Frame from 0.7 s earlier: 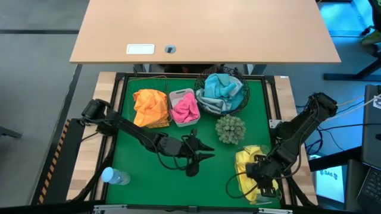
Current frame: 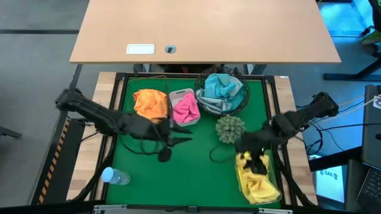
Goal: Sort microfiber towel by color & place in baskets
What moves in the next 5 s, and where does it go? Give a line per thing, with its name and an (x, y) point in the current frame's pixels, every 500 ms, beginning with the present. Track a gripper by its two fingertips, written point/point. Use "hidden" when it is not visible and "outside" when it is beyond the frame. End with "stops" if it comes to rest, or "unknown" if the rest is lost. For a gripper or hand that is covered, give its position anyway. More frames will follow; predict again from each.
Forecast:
robot's left gripper: (194, 135)/(194, 140) (150, 99)/(150, 104) (137, 92)/(137, 96) (139, 99)/(139, 102) (139, 103)/(140, 107) (139, 104)/(140, 108) (140, 110)/(140, 114) (144, 110)/(144, 114) (149, 119)/(149, 123) stops
robot's right gripper: (244, 171)/(242, 162) (246, 116)/(245, 105) (263, 89)/(264, 79) (246, 104)/(246, 95) (245, 109)/(245, 101) (241, 114)/(241, 106) (237, 117)/(237, 110) (237, 118)/(237, 111) (237, 119)/(237, 112) (237, 118)/(237, 112) (238, 123)/(237, 116)

